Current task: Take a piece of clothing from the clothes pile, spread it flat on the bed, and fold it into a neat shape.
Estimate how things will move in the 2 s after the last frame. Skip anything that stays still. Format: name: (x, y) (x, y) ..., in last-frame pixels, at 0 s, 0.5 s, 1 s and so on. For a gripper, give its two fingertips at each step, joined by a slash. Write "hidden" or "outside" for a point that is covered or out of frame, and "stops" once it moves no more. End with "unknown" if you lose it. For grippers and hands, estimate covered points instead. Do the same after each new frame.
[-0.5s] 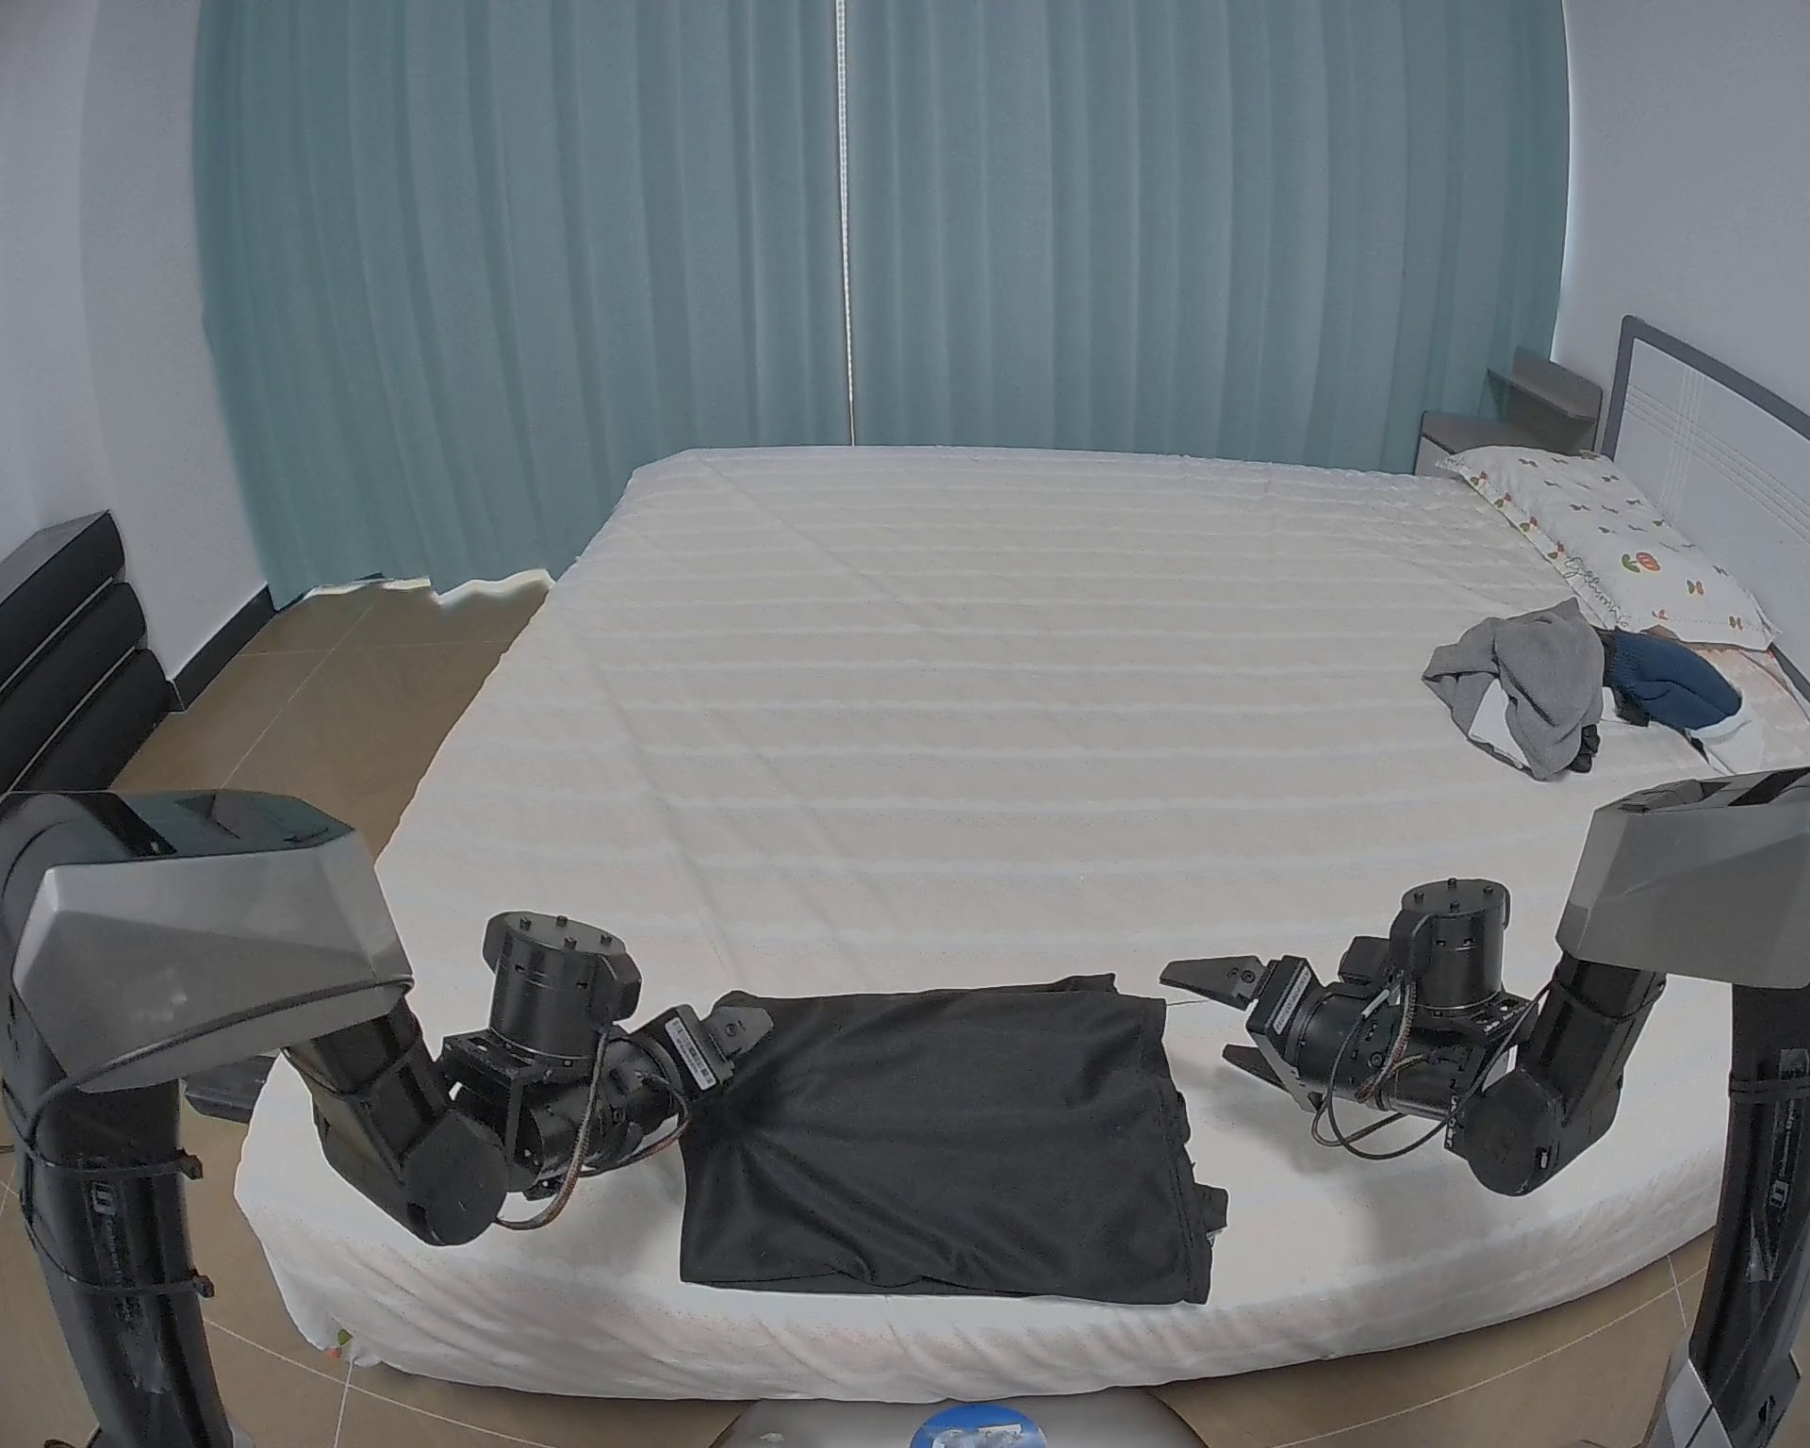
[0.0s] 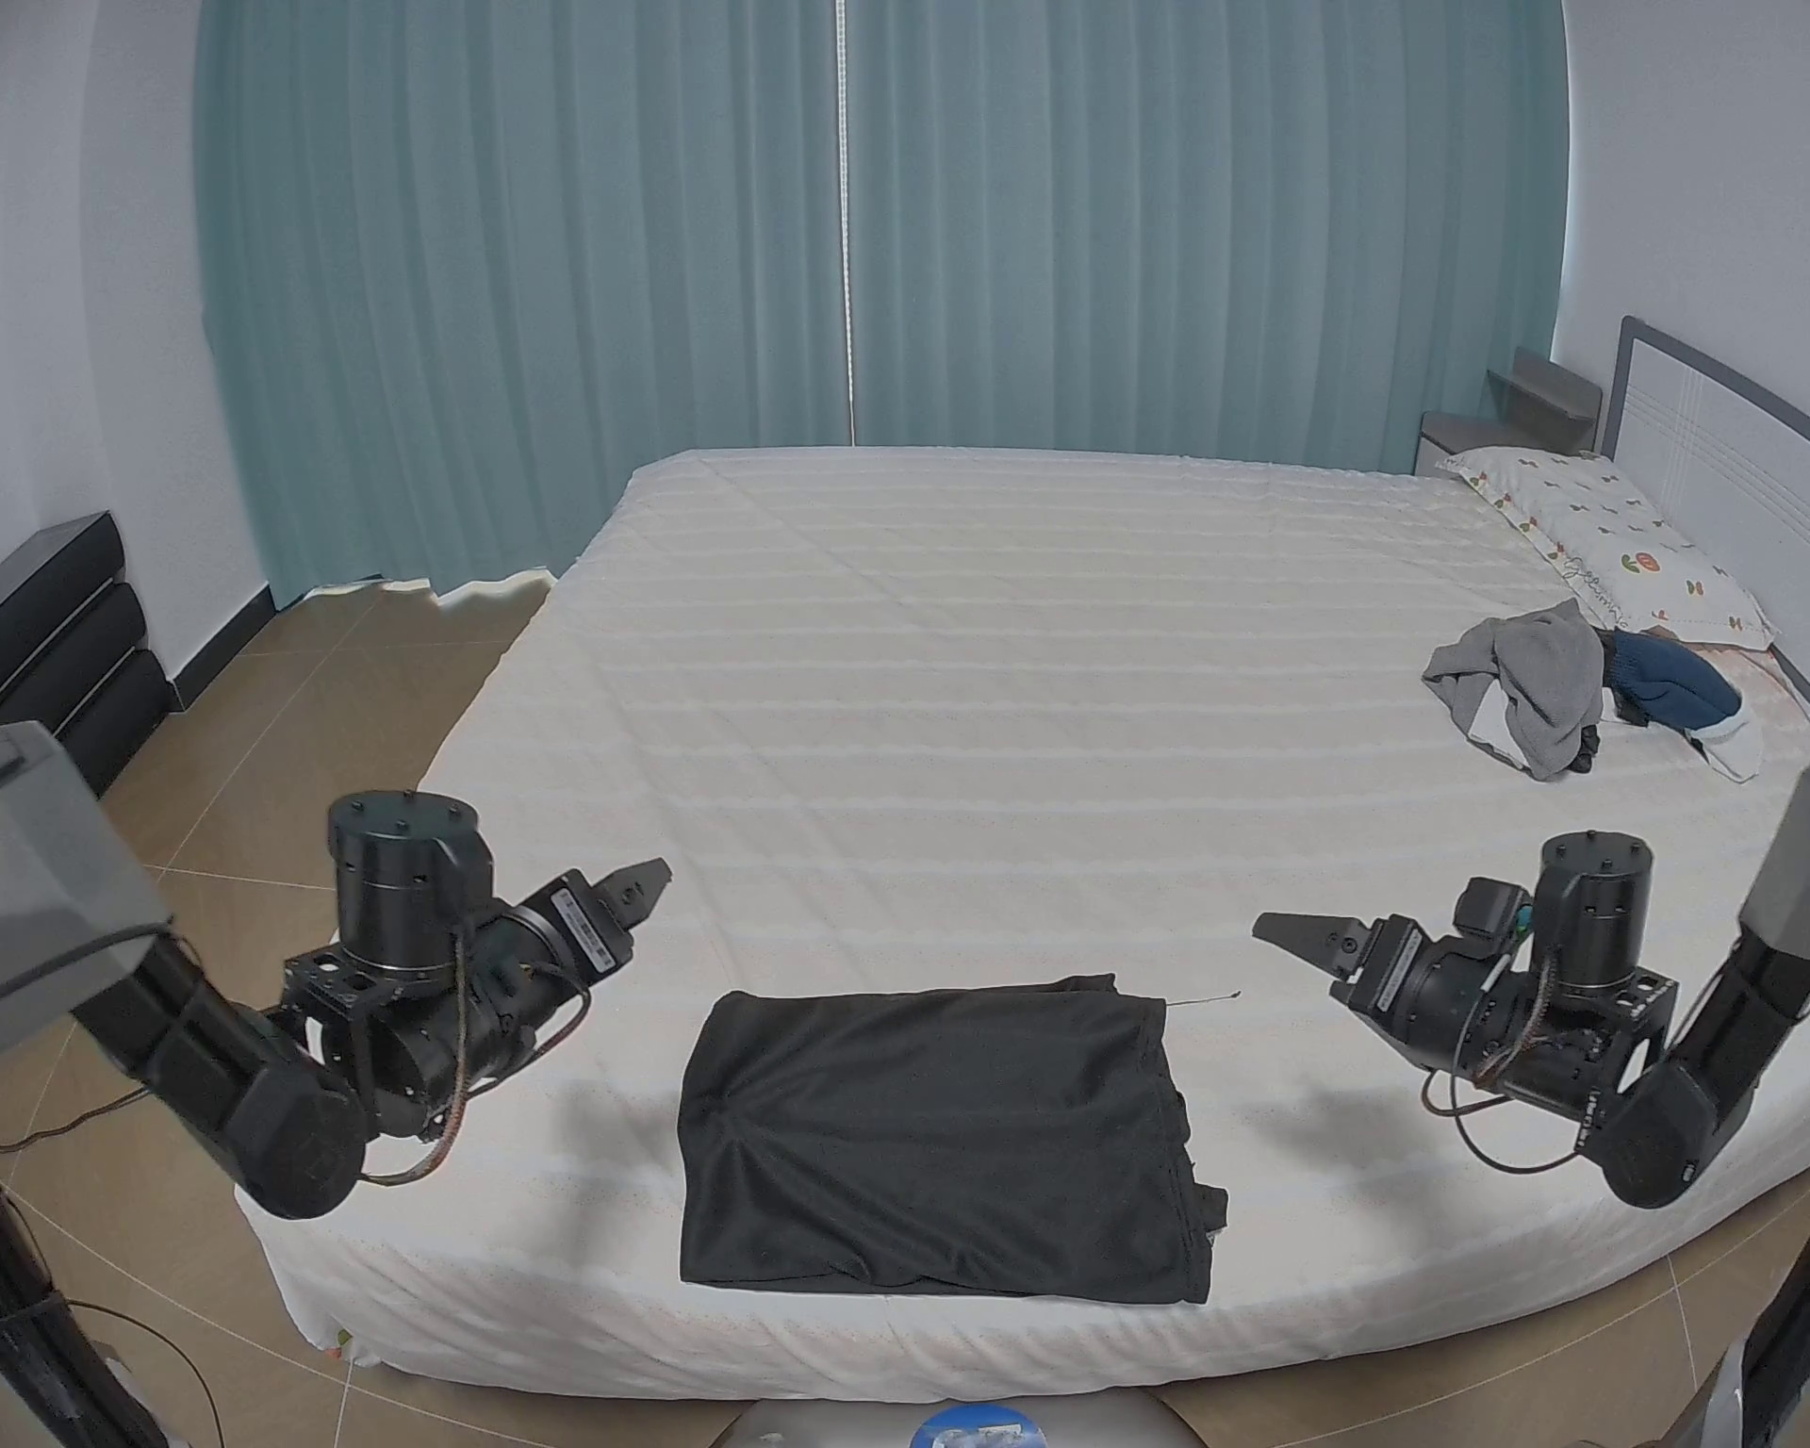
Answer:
robot's left gripper: (522, 932)/(641, 859) (252, 799)/(387, 728) (21, 923)/(122, 873) outside outside/(14, 1134)
robot's right gripper: (1281, 904)/(1355, 966) (1481, 851)/(1565, 855) (1613, 1034)/(1696, 981) (1679, 1233)/(1774, 1138) (1742, 1208)/outside

